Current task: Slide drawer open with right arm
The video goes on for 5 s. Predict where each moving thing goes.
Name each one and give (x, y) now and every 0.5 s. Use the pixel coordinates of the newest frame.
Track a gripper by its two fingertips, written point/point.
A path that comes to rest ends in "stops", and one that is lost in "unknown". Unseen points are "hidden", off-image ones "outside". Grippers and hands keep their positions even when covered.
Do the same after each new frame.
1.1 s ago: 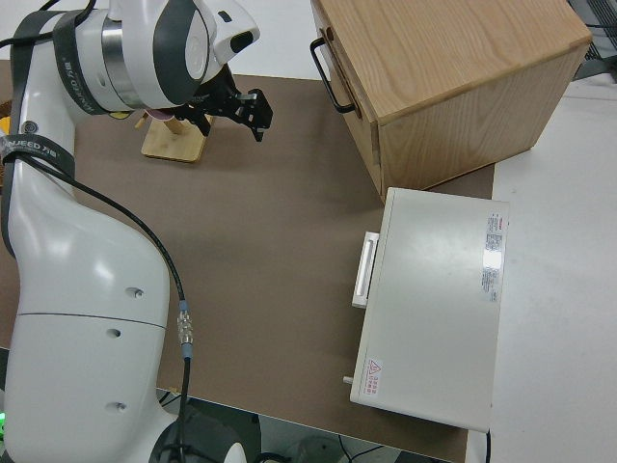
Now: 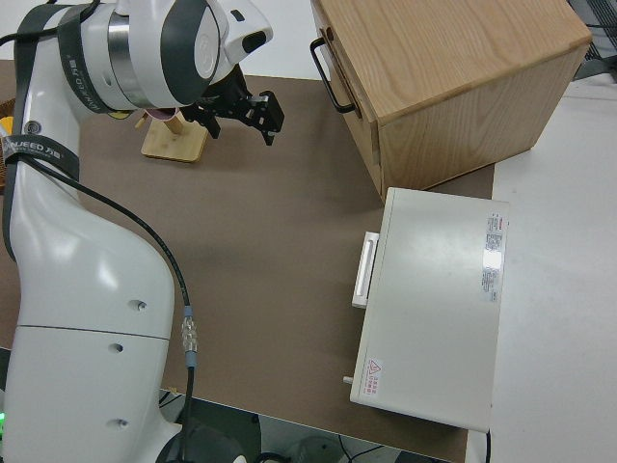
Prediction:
wooden drawer with black handle: (412, 52) (412, 52) (412, 52) (412, 52) (412, 52) (412, 52) (412, 52) (412, 52) (412, 52) (399, 57) (381, 65)
black robot gripper: (269, 145)/(216, 137) (268, 131)/(221, 138) (272, 113)/(234, 133) (282, 88)/(259, 119) (292, 64)/(283, 106) (306, 56)/(301, 99) (319, 47)/(318, 93) (325, 58)/(325, 88) (329, 72)/(330, 85) (316, 82)/(317, 89) (296, 89)/(298, 96)

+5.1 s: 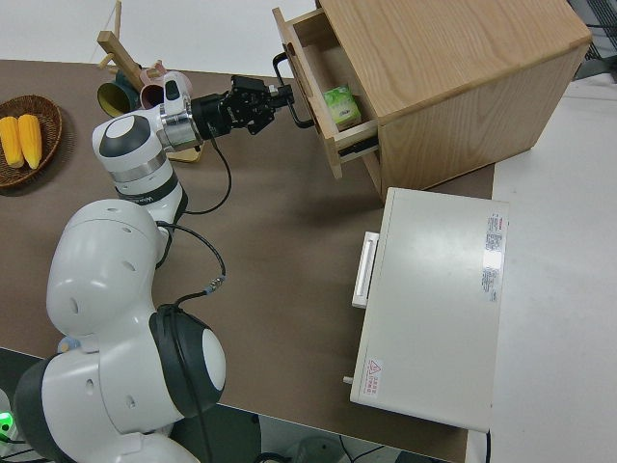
wooden drawer with black handle: (376, 67) (341, 81) (307, 95) (293, 101) stops
small green box: (341, 108) (306, 122) (271, 135) (256, 141) stops
black robot gripper: (291, 91)/(293, 98) (255, 105)/(258, 112) (220, 119)/(222, 127) (201, 121)/(206, 135) (193, 114)/(203, 140) (183, 123)/(197, 151) (173, 135)/(179, 159) (163, 145)/(150, 163) (178, 145)/(147, 152) (209, 140)/(163, 138) (243, 138)/(194, 134)

